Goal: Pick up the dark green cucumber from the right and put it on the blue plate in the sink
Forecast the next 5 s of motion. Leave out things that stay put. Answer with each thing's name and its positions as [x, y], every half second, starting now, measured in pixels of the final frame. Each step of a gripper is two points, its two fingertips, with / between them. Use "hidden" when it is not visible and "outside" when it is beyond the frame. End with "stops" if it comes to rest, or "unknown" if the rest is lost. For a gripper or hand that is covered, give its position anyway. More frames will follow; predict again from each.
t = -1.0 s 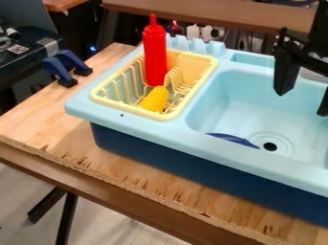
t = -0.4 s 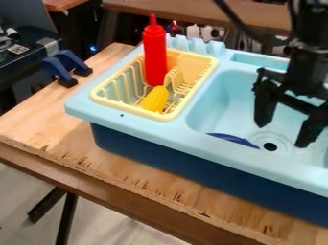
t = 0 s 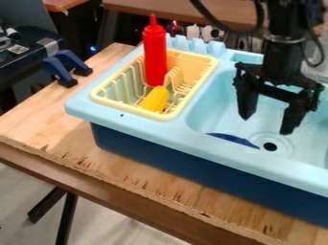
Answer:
dark green cucumber: hidden hidden hidden hidden hidden [325, 142] [325, 145] [326, 146] [313, 134] [280, 119] [266, 116]
black robot gripper: [245, 120]/[284, 135] [259, 124]/[297, 133] [273, 126]/[310, 132] [293, 129]/[325, 134] [303, 140]/[326, 145] [306, 146]/[326, 151] [312, 145]/[326, 151] [318, 144]/[326, 150] [306, 131]/[317, 139] [270, 117]/[291, 125] [259, 113]/[279, 120]

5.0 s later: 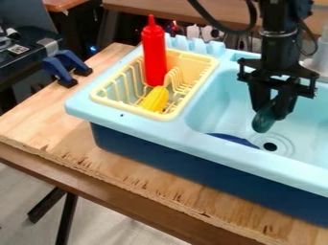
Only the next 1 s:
dark green cucumber: [266, 116] [263, 128] [262, 131]
black robot gripper: [259, 113]/[279, 120] [253, 124]/[274, 131] [245, 121]/[274, 130]

